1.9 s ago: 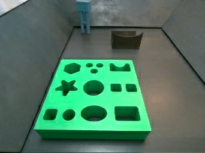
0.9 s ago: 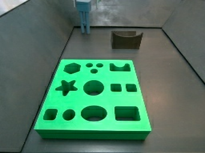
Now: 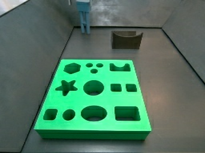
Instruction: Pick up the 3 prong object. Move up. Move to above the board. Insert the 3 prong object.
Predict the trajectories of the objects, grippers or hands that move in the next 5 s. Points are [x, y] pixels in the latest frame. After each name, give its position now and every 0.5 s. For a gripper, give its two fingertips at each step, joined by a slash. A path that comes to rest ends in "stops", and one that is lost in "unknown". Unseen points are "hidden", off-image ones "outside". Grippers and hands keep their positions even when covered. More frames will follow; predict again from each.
blue three-prong peg: [84, 16] [84, 16] [84, 16] [84, 16] [84, 16] [82, 15] [82, 15] [81, 8] [78, 2] [76, 0] [75, 0]
gripper: [91, 6]/[72, 5] [90, 5]/[72, 4] [90, 5]/[72, 3] [92, 7]/[75, 5] [88, 9]/[79, 7] [86, 8]/[78, 8] [86, 8]/[78, 7] outside outside outside outside

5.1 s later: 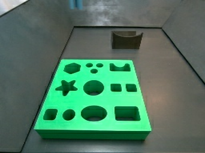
blue three-prong peg: [75, 0] [78, 0] [85, 0] [89, 0] [93, 1] [95, 1] [95, 2] [95, 9] [94, 18] [94, 28] [94, 35]
gripper: outside outside outside outside outside outside outside outside outside [94, 11]/[86, 6] [94, 24]/[87, 19]

